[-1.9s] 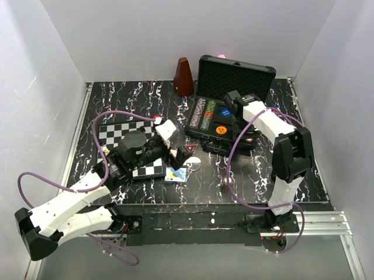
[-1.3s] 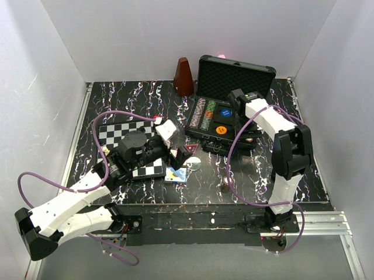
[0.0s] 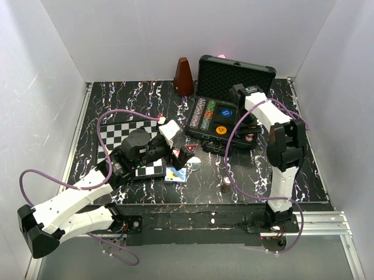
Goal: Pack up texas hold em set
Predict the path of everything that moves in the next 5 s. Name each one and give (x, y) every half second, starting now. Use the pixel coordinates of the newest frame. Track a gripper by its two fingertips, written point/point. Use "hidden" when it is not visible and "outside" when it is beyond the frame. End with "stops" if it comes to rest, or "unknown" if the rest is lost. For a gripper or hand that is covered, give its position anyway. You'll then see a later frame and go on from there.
robot's left gripper: (179, 134)/(194, 153) (179, 134)/(194, 153) (179, 134)/(194, 153) (179, 134)/(194, 153) (175, 131)/(191, 148) (171, 133)/(189, 145) (168, 130)/(186, 141) (166, 127)/(185, 138) stops
robot's right gripper: (242, 123)/(242, 136) (242, 124)/(242, 136) (243, 120)/(243, 136) (247, 116)/(246, 133) (260, 113)/(262, 132) (252, 105)/(268, 115) (249, 121)/(260, 133) (246, 123)/(254, 138) (243, 125)/(251, 139) (244, 122)/(251, 137) (246, 116)/(253, 130)

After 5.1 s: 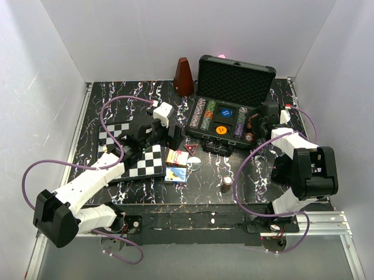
stack of orange-brown poker chips: (226, 184) (226, 184) (226, 184) (226, 184) (226, 184) (226, 184) (226, 184) hidden hidden hidden (212, 176)
robot's left gripper: (165, 126)/(184, 136) (166, 127)/(184, 137) (166, 126)/(184, 137) (166, 127)/(184, 137) (166, 127)/(185, 137) (167, 127)/(185, 137) (177, 133)/(194, 147) (216, 166)/(229, 183) (222, 172)/(235, 188) (221, 178)/(226, 185) (213, 166)/(216, 175)
robot's right gripper: (247, 115)/(253, 129) (245, 114)/(251, 127) (245, 112)/(252, 127) (245, 112)/(252, 126) (245, 113)/(252, 127) (246, 116)/(254, 131) (252, 126)/(266, 138) (260, 127)/(276, 139) (255, 141)/(271, 151) (252, 147)/(267, 156) (234, 158)/(245, 164)

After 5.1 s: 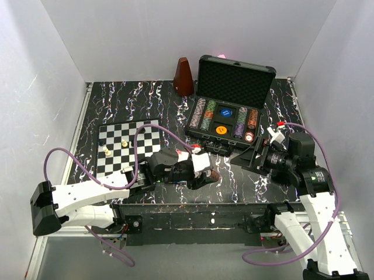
robot's left gripper: (213, 169)/(216, 179) (213, 172)/(215, 182) (213, 172)/(215, 182) (214, 171)/(215, 181) (210, 161)/(216, 187) (181, 139)/(193, 158) (162, 131)/(180, 142) (160, 130)/(178, 141) stops
robot's right gripper: (231, 160)/(240, 165) (215, 172)/(223, 174) (209, 174)/(217, 177) (206, 176)/(213, 178) (210, 172)/(219, 173) (232, 139)/(247, 136) (242, 130)/(254, 122) (244, 130)/(251, 118) (248, 134)/(255, 121) (249, 138)/(254, 126) (249, 139)/(254, 127)

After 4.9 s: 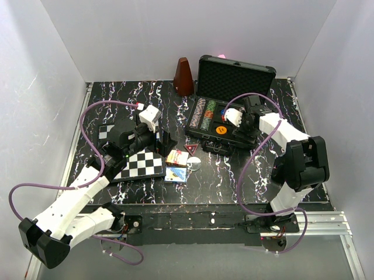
robot's left gripper: (159, 129)/(177, 141) (159, 130)/(177, 141) (160, 130)/(178, 142) (159, 130)/(177, 141) (156, 132)/(175, 141) (153, 149)/(172, 154) (156, 137)/(176, 142) (162, 148)/(181, 152) (169, 151)/(188, 156) (166, 151)/(185, 157) (171, 153)/(189, 159)
robot's right gripper: (249, 139)/(254, 127) (249, 138)/(255, 124) (249, 133)/(258, 118) (242, 125)/(258, 114) (244, 123)/(262, 123) (238, 141)/(254, 145) (215, 162)/(232, 163) (202, 161)/(218, 164) (208, 159)/(224, 163) stops

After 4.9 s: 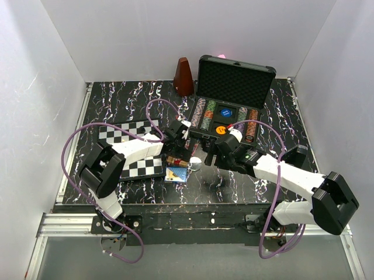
red and yellow card box: (178, 159) (186, 162) (186, 162) (187, 162) (188, 162) (189, 160) (195, 154) hidden hidden (191, 143) (188, 137)
clear round dealer button: (195, 163) (203, 167) stops
robot's left gripper: (169, 152)/(188, 159) (179, 150)/(196, 159) (150, 123)/(171, 126) (133, 120)/(155, 119) (133, 120)/(154, 119) (134, 120)/(155, 119) (141, 121)/(161, 121) (182, 134)/(193, 140) (196, 146)/(200, 147) (196, 143)/(198, 144) (181, 133)/(184, 133)
robot's right gripper: (206, 161)/(222, 165) (206, 158)/(224, 157) (190, 150)/(204, 140) (176, 158)/(185, 145) (178, 163)/(185, 151) (179, 164)/(185, 153) (183, 151)/(191, 139) (191, 154)/(199, 140) (191, 155)/(198, 140) (191, 152)/(201, 136) (200, 135)/(212, 128)

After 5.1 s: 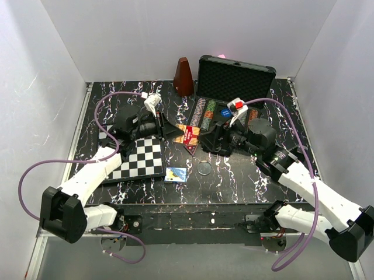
red and yellow card box: (187, 135) (190, 134) (191, 135) (198, 130) (211, 120) (224, 110) (232, 105) (229, 110) (226, 109) stops
robot's left gripper: (182, 131)/(184, 131) (184, 129)/(185, 131) (185, 130)/(185, 132) (182, 125)/(186, 134) (158, 118)/(174, 125) (150, 120)/(169, 126) (152, 122)/(171, 128) stops
robot's right gripper: (198, 135)/(209, 128) (199, 140)/(205, 134) (197, 137)/(198, 134) (203, 132)/(204, 132) (244, 100)/(246, 102) (239, 97)/(241, 99) (236, 102)/(238, 104) (232, 108)/(235, 110) (229, 109)/(231, 111) stops

